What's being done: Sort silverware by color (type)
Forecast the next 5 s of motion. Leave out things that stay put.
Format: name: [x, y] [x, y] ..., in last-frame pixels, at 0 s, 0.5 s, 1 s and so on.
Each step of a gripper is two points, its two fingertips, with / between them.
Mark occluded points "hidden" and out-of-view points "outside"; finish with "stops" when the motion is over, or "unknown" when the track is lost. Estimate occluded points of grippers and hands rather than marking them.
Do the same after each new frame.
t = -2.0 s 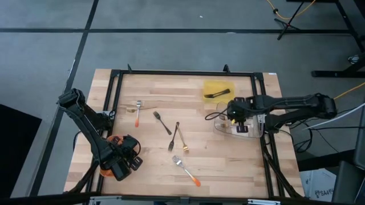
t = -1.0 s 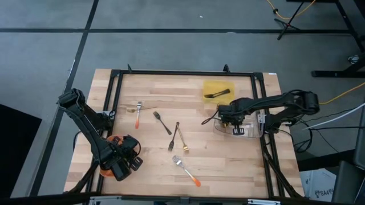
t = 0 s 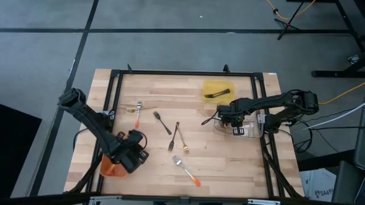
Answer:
robot's left gripper: [139, 145]/[142, 147] [146, 130]/[148, 132] [144, 116]/[147, 118] [138, 112]/[140, 114] [137, 113]/[140, 114] [137, 114]/[140, 115] [137, 114]/[140, 116] [137, 114]/[140, 116] [138, 115]/[139, 115] [140, 114]/[141, 114] [142, 113]/[142, 113]
robot's right gripper: [235, 124]/[234, 121] [235, 124]/[234, 120] [236, 119]/[236, 116] [235, 115]/[235, 112] [226, 112]/[226, 108] [213, 122]/[213, 119] [205, 133]/[204, 129] stops

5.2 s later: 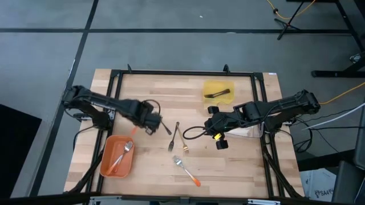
robot's left gripper: [142, 121]/[142, 121] [127, 148]/[127, 148] [120, 157]/[120, 157] [120, 158]/[120, 158] [117, 156]/[118, 156] [118, 155]/[119, 155] [118, 155]/[119, 156] [116, 155]/[118, 157] [116, 158]/[118, 160] [121, 159]/[123, 161] [136, 158]/[138, 160]

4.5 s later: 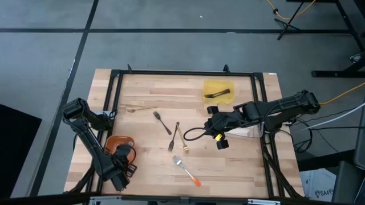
black fork: [173, 137] [173, 137] [173, 137] [173, 137] [173, 137] [173, 136] [173, 133] [172, 129] stops
robot's left gripper: [121, 159]/[123, 161] [136, 158]/[138, 160] [146, 152]/[148, 154] [147, 153]/[149, 155] stops
robot's right gripper: [205, 134]/[204, 130] [205, 136]/[203, 133] [199, 141]/[196, 138] [194, 146]/[190, 145] [185, 144]/[182, 143] [184, 139]/[181, 138] [186, 141]/[182, 140] [189, 140]/[186, 139] stops

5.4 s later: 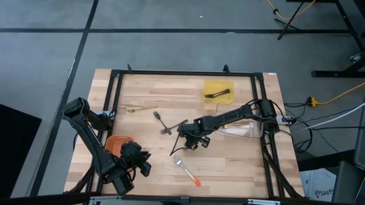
gold fork: hidden hidden hidden hidden hidden hidden [220, 124] [232, 124] [234, 125] [233, 122] [233, 121]
robot's left gripper: [149, 152]/[151, 154] [149, 152]/[151, 154] [149, 152]/[151, 154] [152, 148]/[154, 150] [157, 138]/[159, 140] [159, 134]/[161, 136] [160, 134]/[162, 136] [161, 138]/[163, 140] stops
robot's right gripper: [189, 138]/[188, 138] [189, 138]/[189, 138] [184, 135]/[184, 135] [186, 131]/[186, 131] [195, 130]/[195, 130] [203, 127]/[203, 127] [218, 123]/[218, 123] [232, 122]/[232, 122] [234, 125]/[234, 125] [233, 121]/[233, 121] [232, 121]/[232, 121]

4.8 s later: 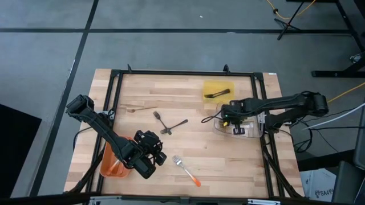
robot's left gripper: [161, 141]/[163, 143] [161, 141]/[163, 143] [161, 141]/[163, 143] [161, 141]/[163, 143] [161, 141]/[163, 143] [162, 139]/[163, 141] [162, 129]/[163, 131] [155, 117]/[156, 120] [150, 109]/[151, 112] [139, 111]/[140, 113] [142, 114]/[143, 116]
robot's right gripper: [232, 121]/[232, 121] [233, 122]/[233, 122] [233, 122]/[233, 121] [233, 122]/[233, 120] [235, 122]/[235, 120] [236, 119]/[235, 117] [233, 116]/[232, 113] [211, 110]/[211, 108] [186, 107]/[186, 105] [172, 118]/[172, 116] [170, 124]/[170, 122]

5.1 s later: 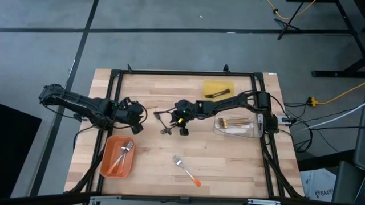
black fork: [173, 127] [173, 127] [173, 127] [173, 126] [174, 123] [179, 110] [192, 97] [206, 90] [219, 86] [219, 89] [218, 92]
robot's right gripper: [170, 125]/[170, 123] [173, 129]/[172, 127] [173, 128]/[173, 128] [173, 128]/[173, 128] [173, 125]/[173, 125] [178, 112]/[178, 112] [191, 96]/[191, 96] [208, 89]/[208, 89] [219, 86]/[219, 86] [221, 86]/[221, 86] [219, 90]/[219, 90]

